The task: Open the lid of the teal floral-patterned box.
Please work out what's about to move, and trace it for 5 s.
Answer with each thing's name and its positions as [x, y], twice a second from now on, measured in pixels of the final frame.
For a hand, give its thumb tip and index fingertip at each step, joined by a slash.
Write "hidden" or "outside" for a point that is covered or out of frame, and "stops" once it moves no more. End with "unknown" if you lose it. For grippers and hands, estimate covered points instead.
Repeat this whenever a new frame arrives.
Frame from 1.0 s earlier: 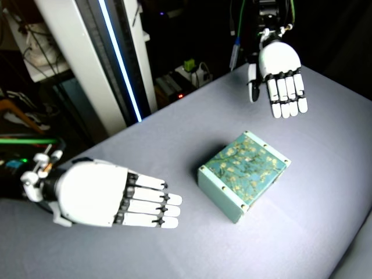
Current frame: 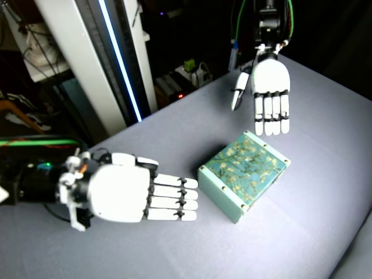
teal floral-patterned box: [243, 175] [243, 175] [243, 175] [244, 175] [248, 178] [252, 177] [256, 177] [263, 180] stops
left robot hand: [157, 165]/[197, 184] [162, 164]/[201, 185] [166, 163]/[205, 186] [170, 163]/[209, 187] [173, 160]/[213, 192] [186, 157]/[229, 191] [196, 153]/[242, 194] [210, 159]/[259, 205] [212, 162]/[261, 200] [188, 138]/[235, 164] [164, 114]/[210, 128]
right robot hand: [234, 109]/[259, 135] [233, 112]/[258, 138] [233, 115]/[257, 140] [241, 120]/[259, 143] [257, 123]/[262, 145] [268, 120]/[279, 133] [279, 121]/[294, 133] [273, 128]/[313, 145] [297, 124]/[321, 141] [300, 102]/[324, 111] [302, 79]/[326, 82]

